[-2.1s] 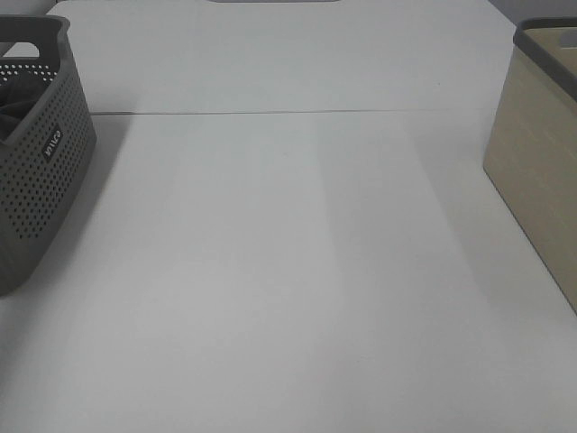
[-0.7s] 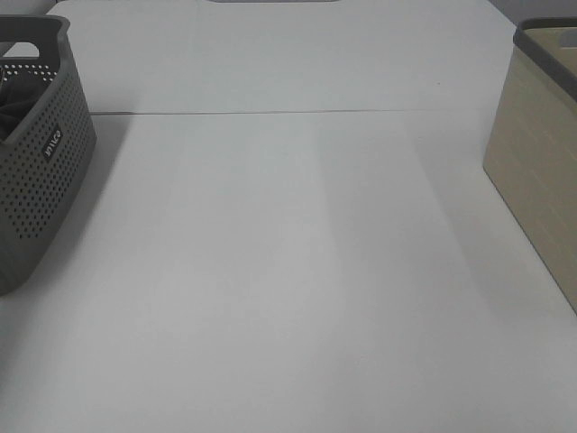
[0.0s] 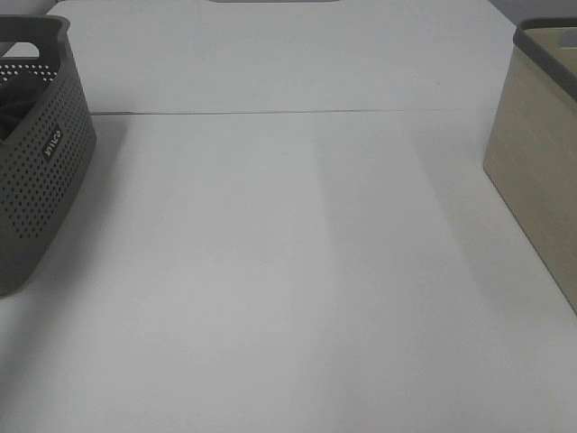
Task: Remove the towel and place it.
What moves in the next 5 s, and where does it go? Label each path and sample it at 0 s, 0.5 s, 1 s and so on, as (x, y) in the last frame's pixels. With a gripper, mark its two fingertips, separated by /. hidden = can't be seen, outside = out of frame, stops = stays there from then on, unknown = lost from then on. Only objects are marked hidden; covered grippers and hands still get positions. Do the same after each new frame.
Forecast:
dark grey towel: (16, 103) (38, 78) (63, 49) (125, 62) (172, 75) (188, 77) (191, 82) (197, 86) (200, 82) (243, 65) (280, 103)
right gripper: outside outside outside outside (429, 131)/(471, 78) (327, 117)/(353, 66) (263, 135)/(286, 100) (264, 134)/(270, 125) (302, 107)/(305, 98) (403, 36)/(405, 28) outside

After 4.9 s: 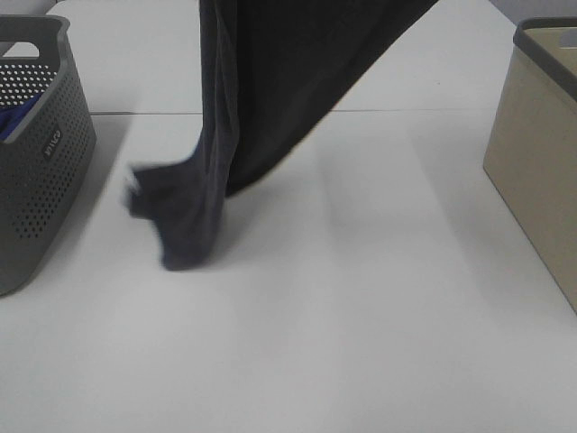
dark grey towel: (269, 99) (343, 124) (325, 88) (277, 82) (269, 76) (270, 69) (295, 71) (277, 75) (268, 76) (307, 78) (302, 76)

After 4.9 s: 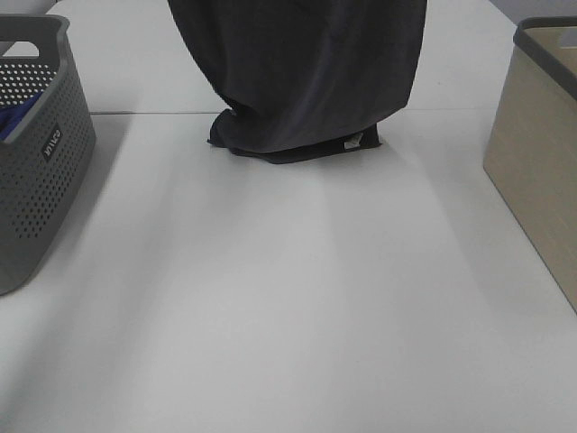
dark grey towel: (303, 72) (301, 85) (277, 103) (294, 118) (295, 124) (302, 88) (311, 64) (305, 67) (298, 75) (294, 184) (295, 269)
left gripper: outside outside outside outside outside outside outside outside outside (67, 195)/(78, 190) (56, 346)/(68, 341)
right gripper: outside outside outside outside outside outside outside outside outside (510, 168)/(520, 174) (537, 289)/(547, 296)

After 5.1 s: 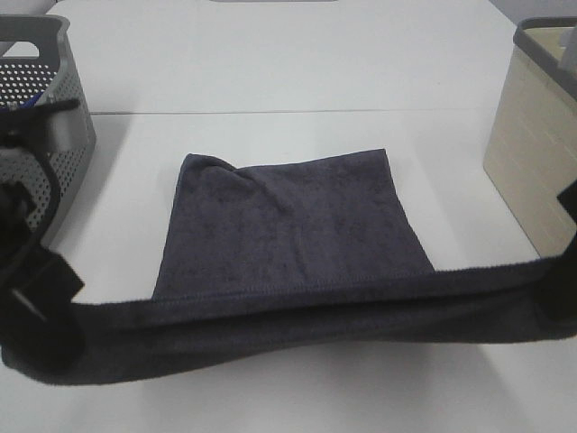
dark grey towel: (296, 278) (294, 312) (300, 316) stops
left gripper: (54, 371)/(67, 366) outside outside outside outside outside (124, 281)/(195, 296) (110, 232)/(178, 241) (123, 182)/(183, 186) (151, 176)/(205, 179) (161, 186)/(215, 186)
right gripper: (541, 309)/(552, 316) outside outside outside outside outside (474, 236)/(534, 233) (423, 195)/(477, 193) (377, 148)/(423, 149) (372, 142)/(414, 146) (375, 159)/(414, 165)

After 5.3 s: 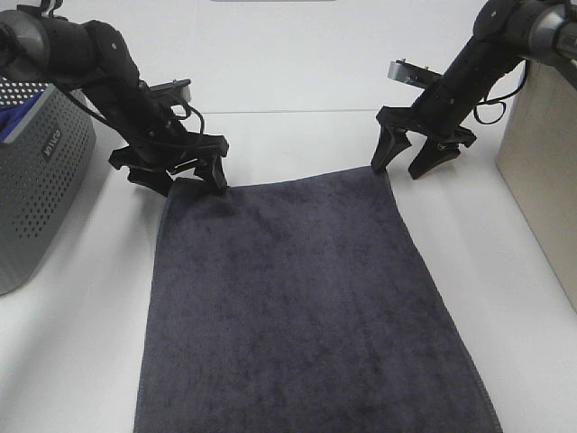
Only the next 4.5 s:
dark grey towel: (301, 316) (301, 316) (301, 316) (294, 310) (283, 294) (275, 275) (277, 267) (279, 268) (279, 274) (279, 279)
left gripper: (168, 193)/(221, 191) (169, 194)/(223, 194) (183, 194)/(217, 195) (202, 179)/(209, 178) (216, 134)/(221, 131) (223, 98)/(227, 93) (221, 101)/(225, 95) (222, 111)/(226, 105) (224, 118)/(228, 112) (225, 125)/(230, 119)
right gripper: (376, 170)/(414, 178) (362, 173)/(399, 179) (359, 178)/(383, 181) (366, 177)/(371, 176) (364, 144)/(368, 145) (357, 102)/(362, 107) (356, 80)/(361, 86) (355, 80)/(359, 87) (352, 91)/(356, 98) (348, 102)/(352, 109)

